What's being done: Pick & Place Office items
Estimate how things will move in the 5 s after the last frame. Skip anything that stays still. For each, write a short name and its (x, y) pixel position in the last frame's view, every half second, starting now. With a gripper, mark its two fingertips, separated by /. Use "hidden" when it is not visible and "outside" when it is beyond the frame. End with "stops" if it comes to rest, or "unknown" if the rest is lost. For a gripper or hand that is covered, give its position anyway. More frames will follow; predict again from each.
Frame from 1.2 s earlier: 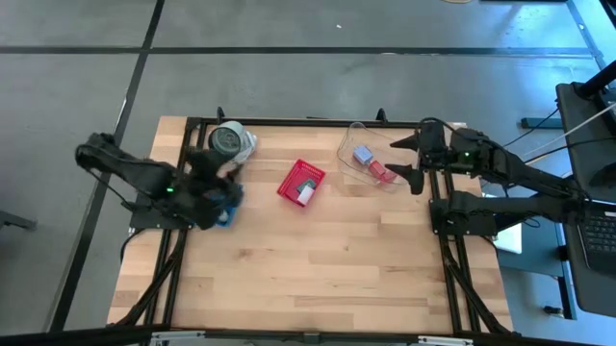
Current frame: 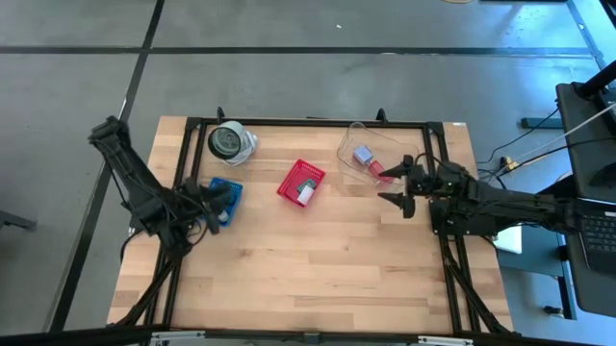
robot's left gripper: (229, 189)/(233, 196) (235, 211)/(238, 219) (240, 220)/(242, 227) (254, 220)/(257, 227) (278, 216)/(279, 223) (256, 200)/(256, 207) (248, 199)/(248, 205) (242, 189)/(242, 196) (229, 163)/(233, 167) stops

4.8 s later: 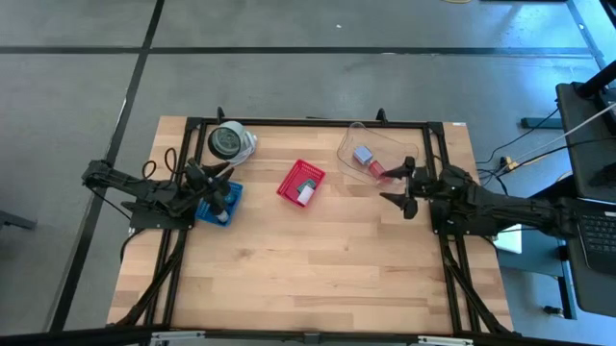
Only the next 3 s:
robot's right gripper: (379, 193)/(379, 175) (385, 186)/(386, 167) (388, 179)/(390, 161) stops

